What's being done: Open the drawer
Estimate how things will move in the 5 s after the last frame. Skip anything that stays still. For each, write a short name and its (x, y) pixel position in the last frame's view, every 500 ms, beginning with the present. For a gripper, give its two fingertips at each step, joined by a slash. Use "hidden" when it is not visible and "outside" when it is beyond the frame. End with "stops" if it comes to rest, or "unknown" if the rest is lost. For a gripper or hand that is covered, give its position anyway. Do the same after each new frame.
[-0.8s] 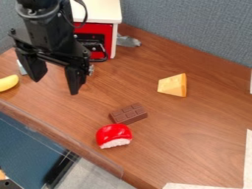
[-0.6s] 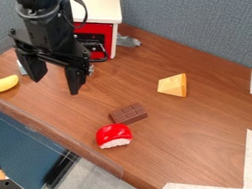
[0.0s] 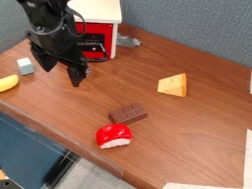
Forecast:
red drawer with black handle: (85, 39) (85, 39) (85, 39) (85, 39) (85, 39) (85, 41) (84, 49) (83, 53) (82, 56) (82, 58) (81, 59)
black robot gripper: (48, 72)/(76, 87) (61, 60)/(79, 76) (71, 53)/(82, 70) (77, 55)/(86, 72) (79, 58)/(85, 74) (81, 63)/(85, 75) (80, 77)/(84, 88) (78, 86)/(80, 98) (76, 94)/(78, 105) (75, 97)/(78, 110) (74, 99)/(76, 111)

